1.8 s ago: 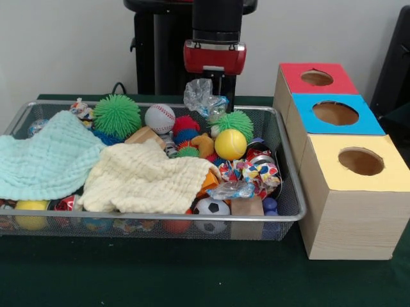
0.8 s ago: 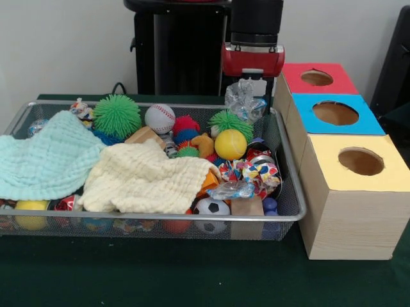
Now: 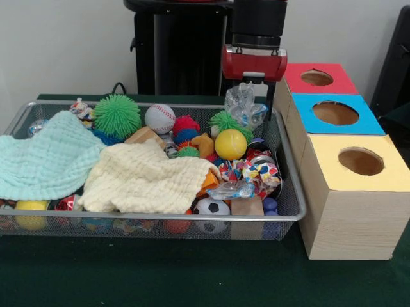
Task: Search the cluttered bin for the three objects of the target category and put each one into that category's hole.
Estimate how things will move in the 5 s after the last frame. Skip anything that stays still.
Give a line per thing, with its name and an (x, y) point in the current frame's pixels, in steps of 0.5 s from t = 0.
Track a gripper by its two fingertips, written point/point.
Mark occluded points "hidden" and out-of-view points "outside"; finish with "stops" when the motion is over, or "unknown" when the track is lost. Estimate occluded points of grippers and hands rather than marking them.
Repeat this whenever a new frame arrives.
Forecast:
crumpled clear plastic wrapper: (245, 106) (244, 118) (230, 125) (211, 128) (207, 129) (225, 129) (219, 130) (210, 135) (218, 155) (222, 163) (222, 163)
gripper: (257, 118)/(236, 117) (260, 125)/(239, 124) (255, 133)/(232, 131) (238, 135)/(214, 133) (222, 137)/(198, 135) (229, 137)/(208, 135) (247, 136)/(226, 135) (228, 139)/(207, 138) (226, 145)/(204, 143) (225, 145)/(201, 143) (231, 145)/(207, 143)

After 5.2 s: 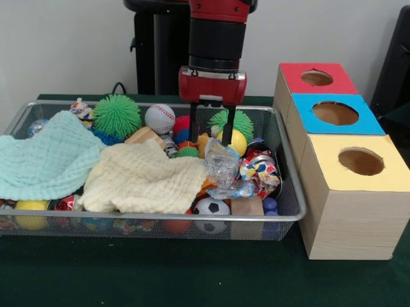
gripper: (218, 143)/(194, 142) (200, 131)/(174, 128) (173, 113)/(147, 111) (169, 95)/(144, 93) (163, 92)/(138, 90) (178, 101)/(154, 99) (191, 109)/(168, 109) (212, 118)/(191, 119) (228, 123)/(208, 124) (230, 124)/(211, 126) (216, 125)/(196, 126)

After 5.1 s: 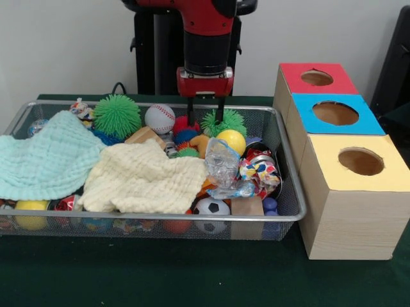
gripper: (213, 125)/(193, 126) (194, 126)/(174, 126) (190, 134)/(169, 134) (191, 139)/(171, 140) (196, 139)/(176, 139) (200, 138)/(180, 138) (204, 138)/(184, 139) (218, 141)/(199, 142) (217, 149)/(198, 150) (214, 152)/(196, 153) (205, 152)/(205, 152)

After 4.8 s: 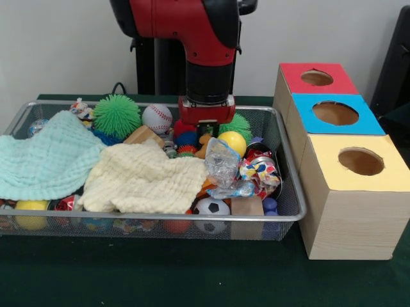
brown plush toy: (206, 147) (206, 146) (203, 138) (201, 126) (213, 113) (258, 107) (254, 104) (239, 102) (224, 85) (221, 55) (220, 39)
multicolored spiky caterpillar toy: (186, 141) (187, 141) (186, 139) (185, 138) (199, 133) (235, 116) (233, 116) (220, 120) (210, 112) (207, 89) (204, 76)
green puffer ball with eyes: (231, 131) (231, 131) (227, 132) (224, 132) (220, 136) (236, 134) (236, 134) (234, 134) (227, 128) (229, 120) (228, 119)
yellow tennis ball: (231, 146) (231, 146) (231, 146) (231, 146) (233, 148) (233, 148) (232, 148) (228, 148) (236, 151) (242, 156) (242, 156)
gripper: (216, 152)/(196, 153) (206, 152)/(204, 153) (204, 152)/(203, 152) (202, 138)/(201, 138) (198, 125)/(197, 125) (222, 116)/(221, 116) (261, 111)/(261, 111) (254, 106)/(254, 106) (233, 106)/(233, 106) (217, 87)/(216, 87) (220, 55)/(219, 55)

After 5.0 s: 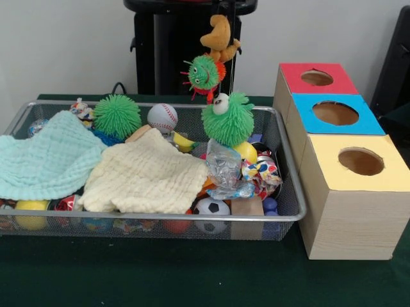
brown plush toy: (220, 39) (213, 44) (209, 38) (212, 33) (215, 31) (214, 33) (202, 43) (185, 49) (152, 55) (156, 69) (193, 98)
multicolored spiky caterpillar toy: (204, 76) (198, 80) (195, 76) (197, 71) (199, 69) (199, 71) (188, 80) (173, 85) (141, 91) (148, 102) (182, 125)
green puffer ball with eyes: (228, 119) (222, 118) (219, 115) (222, 111) (223, 108) (224, 108) (214, 113) (199, 117) (162, 126) (170, 131) (190, 143)
gripper: (218, 45)/(218, 45) (211, 49)/(210, 49) (207, 44)/(207, 44) (210, 35)/(209, 34) (214, 36)/(213, 36) (213, 45)/(212, 45) (199, 50)/(198, 50) (188, 62)/(187, 62) (145, 58)/(144, 58) (154, 73)/(153, 73) (181, 95)/(180, 95)

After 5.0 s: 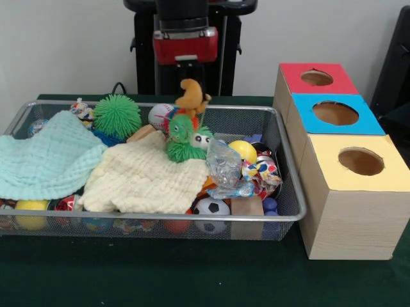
brown plush toy: (193, 98) (214, 124) (221, 139) (221, 139) (221, 139) (221, 139) (221, 139) (221, 139) (215, 137) (208, 133) (208, 133)
multicolored spiky caterpillar toy: (182, 125) (182, 133) (174, 136) (172, 138) stops
gripper: (201, 104)/(192, 104) (225, 111)/(202, 113) (219, 111)/(196, 113) (220, 113)/(197, 115) (243, 124)/(222, 127) (244, 133)/(224, 135) (240, 134)/(221, 137) (238, 137)/(219, 139) (225, 141)/(205, 143) (211, 145)/(192, 146) (206, 148)/(201, 148)

